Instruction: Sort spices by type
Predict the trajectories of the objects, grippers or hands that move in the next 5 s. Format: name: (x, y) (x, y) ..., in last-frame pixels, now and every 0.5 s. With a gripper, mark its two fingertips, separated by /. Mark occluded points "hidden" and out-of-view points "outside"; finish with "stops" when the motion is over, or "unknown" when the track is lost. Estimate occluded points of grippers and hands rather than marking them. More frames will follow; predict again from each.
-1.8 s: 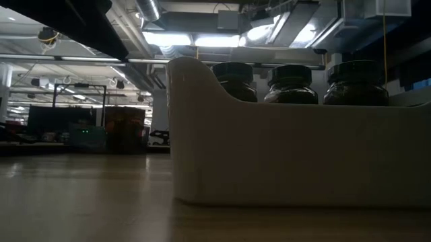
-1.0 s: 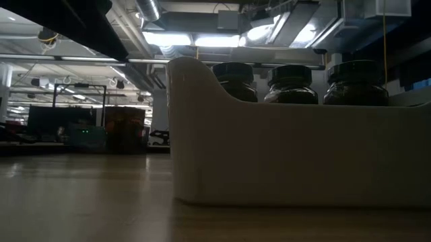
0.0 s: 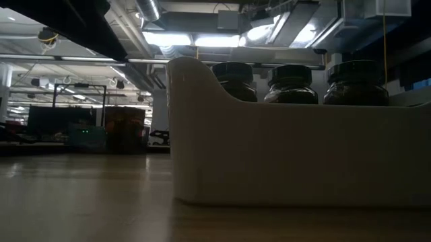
glass spice jar with dark lid and green label: hidden hidden (317, 20) (364, 64) (378, 96) (387, 102) (396, 108) (404, 110) stops
robot's left gripper: (122, 54)/(81, 32) (117, 53)/(74, 28) (115, 58)/(71, 38) (115, 59)/(71, 40) (115, 59)/(72, 40) (114, 60)/(72, 39) (114, 60)/(73, 39) (115, 47)/(72, 20) (99, 8)/outside (101, 18)/(98, 16) (128, 52)/(128, 52)
robot's right gripper: outside outside outside (423, 9)/(373, 34) outside/(381, 89) outside/(388, 93) outside/(375, 96) outside/(375, 52) outside outside (350, 21)/(349, 22)

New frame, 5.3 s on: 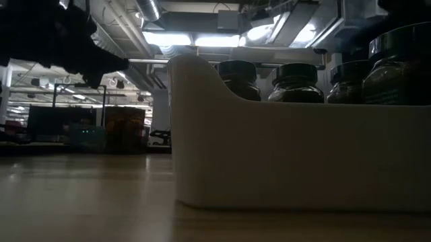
robot's left gripper: (128, 64)/(128, 64) (118, 60)/(118, 60) (119, 60)/(119, 60) (120, 69)/(120, 69) (114, 63)/(114, 63) stops
robot's right gripper: (358, 35)/(358, 35) (378, 24)/(377, 25) (372, 39)/(371, 39) (353, 52)/(352, 53) (343, 61)/(343, 62) (352, 57)/(351, 58) stops

